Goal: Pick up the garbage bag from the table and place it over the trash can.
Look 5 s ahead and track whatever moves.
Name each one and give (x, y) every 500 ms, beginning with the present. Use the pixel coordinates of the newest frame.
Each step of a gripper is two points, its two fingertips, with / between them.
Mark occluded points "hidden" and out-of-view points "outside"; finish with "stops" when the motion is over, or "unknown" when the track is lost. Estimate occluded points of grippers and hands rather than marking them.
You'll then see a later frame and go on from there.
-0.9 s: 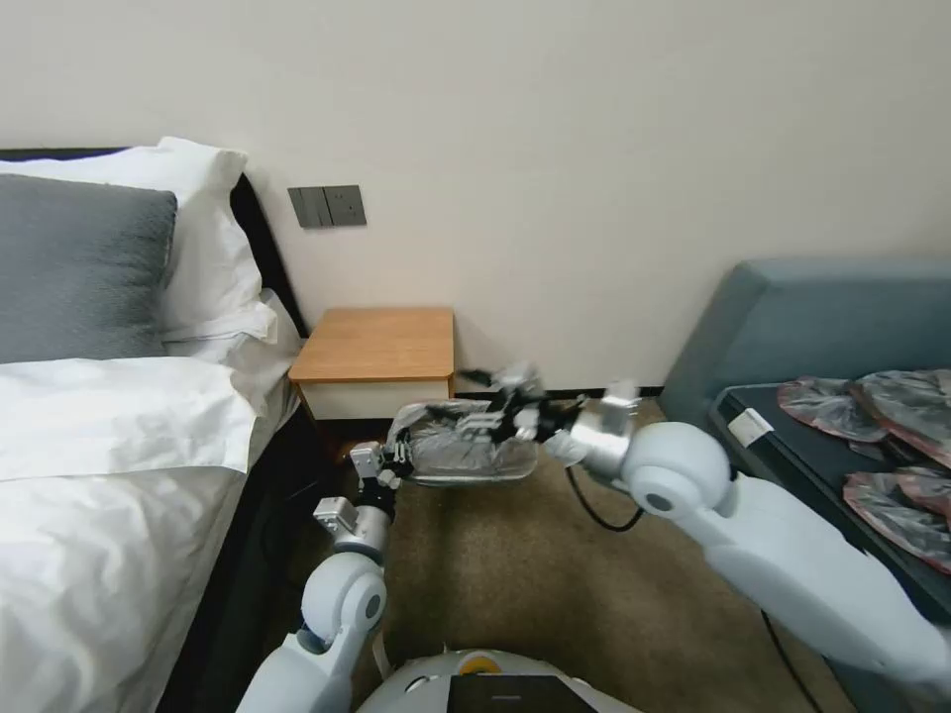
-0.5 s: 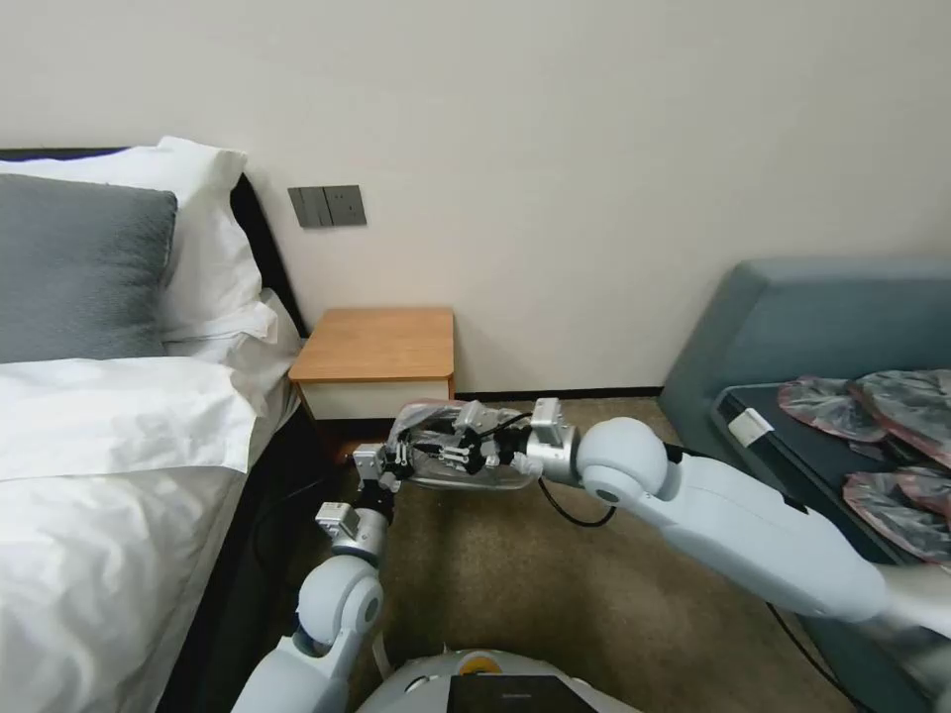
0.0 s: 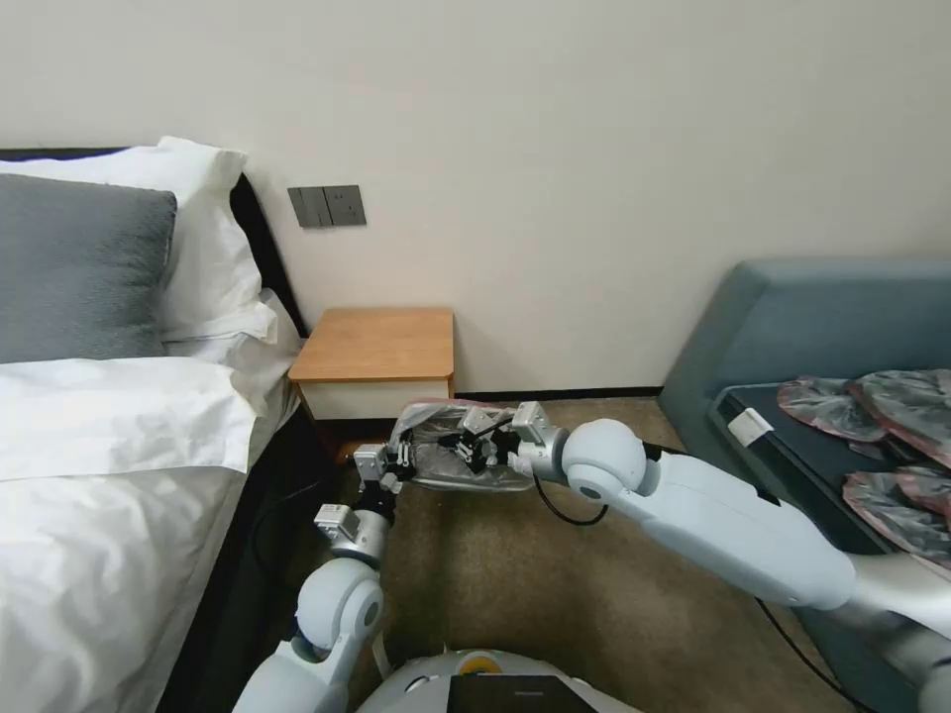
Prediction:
pale green trash can: (464, 447) (468, 452) (467, 453) (466, 454) (464, 455) (455, 469) (452, 472) (455, 489) (458, 505) (460, 519) (458, 520)
translucent gray garbage bag: (465, 444) (473, 447) (471, 449) (469, 450) (468, 452) (455, 468) (452, 471) (455, 486) (459, 501) (462, 512) (459, 511)
robot's left gripper: (407, 420)/(411, 420) (415, 418)/(419, 418) (422, 412)/(426, 413) (419, 417)/(423, 417) (412, 430)/(416, 429) (399, 450)/(403, 450) (396, 454)/(399, 453) (395, 470)/(399, 469) (402, 488)/(405, 487) (410, 499)/(413, 499) (397, 507)/(418, 501)
robot's right gripper: (440, 443)/(439, 444) (445, 449)/(445, 449) (452, 444)/(451, 445) (449, 438)/(449, 439) (451, 440)/(450, 440) (495, 411)/(491, 414) (531, 400)/(504, 416) (559, 413)/(508, 433) stops

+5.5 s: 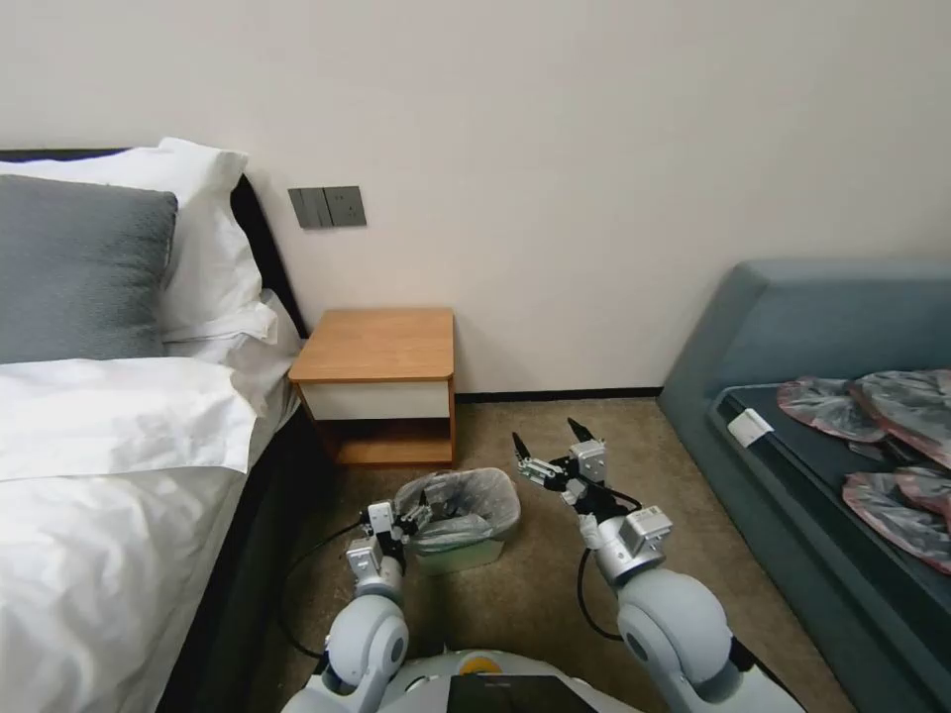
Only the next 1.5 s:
robot's left gripper: (378, 498)/(422, 487) (359, 446)/(411, 447) (333, 464)/(392, 469) (317, 483)/(380, 483)
robot's right gripper: (571, 421)/(517, 435) (621, 443)/(562, 448) (649, 496)/(587, 497) (658, 513)/(593, 512)

